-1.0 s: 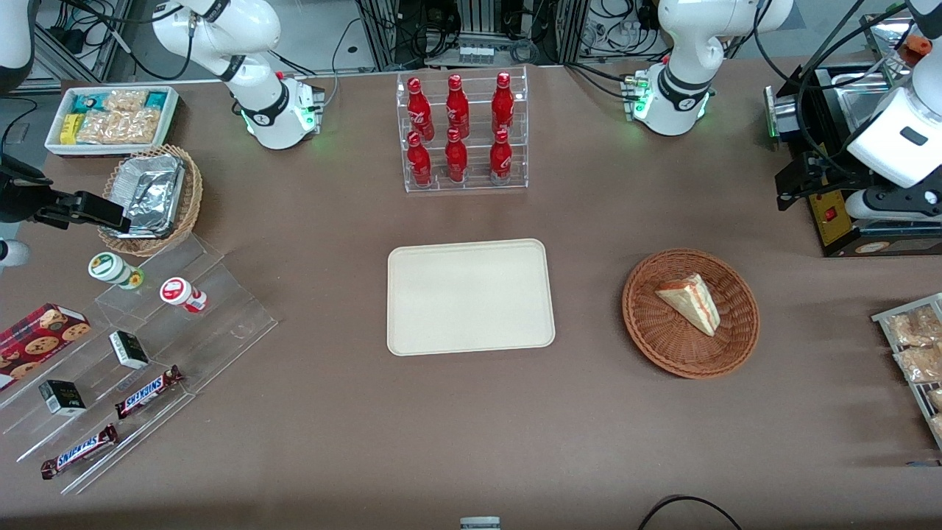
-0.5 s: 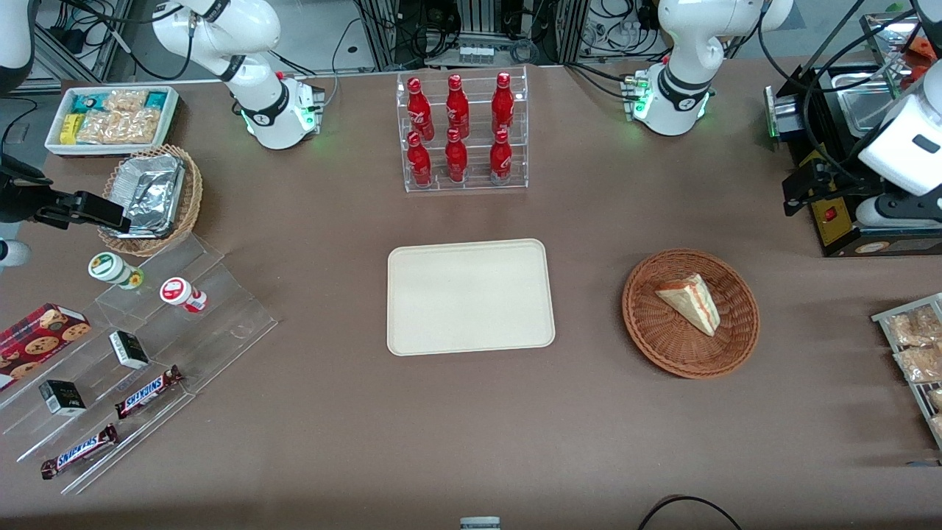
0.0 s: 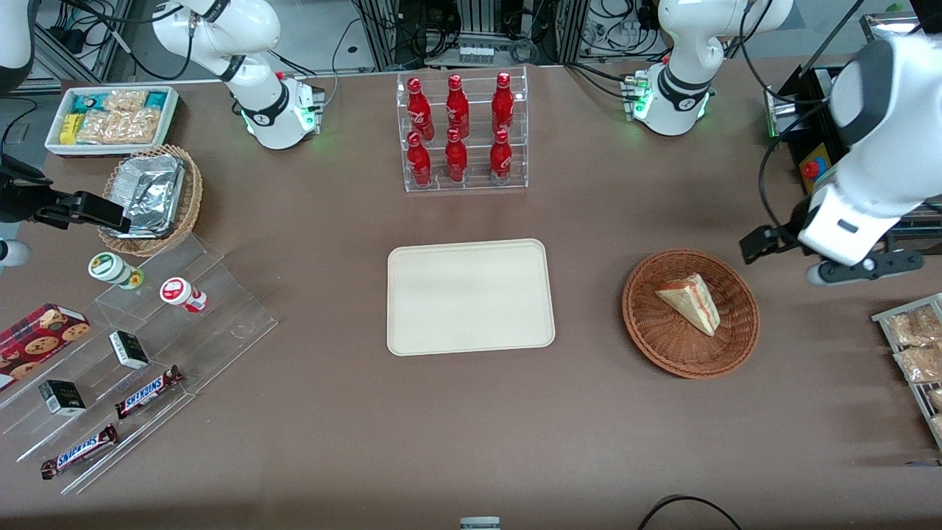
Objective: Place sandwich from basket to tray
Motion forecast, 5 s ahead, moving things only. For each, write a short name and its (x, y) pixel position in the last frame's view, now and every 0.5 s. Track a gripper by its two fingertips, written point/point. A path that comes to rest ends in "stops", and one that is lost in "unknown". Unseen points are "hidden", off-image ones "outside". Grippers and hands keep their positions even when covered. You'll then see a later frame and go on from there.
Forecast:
triangular sandwich: (690, 302) (690, 302) (690, 302) (690, 302) (692, 304) (684, 302) (644, 287) (542, 278) (482, 292) (469, 299) (469, 299)
gripper: (746, 260)/(799, 251) (715, 294)/(750, 272) (700, 296)/(730, 272) (685, 298)/(712, 276) (682, 300)/(701, 282) (694, 293)/(704, 285) (638, 266)/(646, 263) (535, 251)/(542, 250) (477, 272)/(484, 272) (467, 282)/(474, 282) (461, 284)/(477, 283)

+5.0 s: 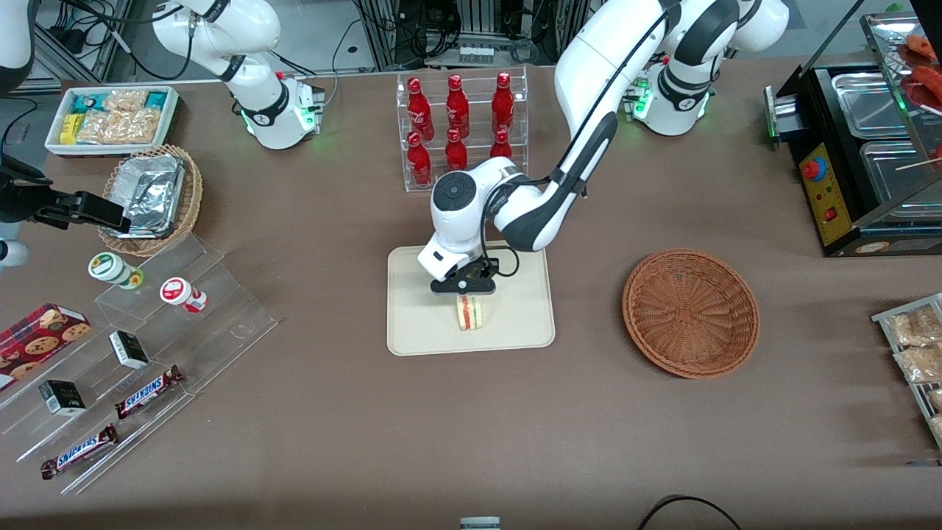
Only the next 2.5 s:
gripper: (461, 284)/(476, 283) (453, 286)/(495, 282) (560, 282)/(610, 266) (672, 257)/(728, 248) (756, 231)/(816, 227) (783, 233)/(845, 229)

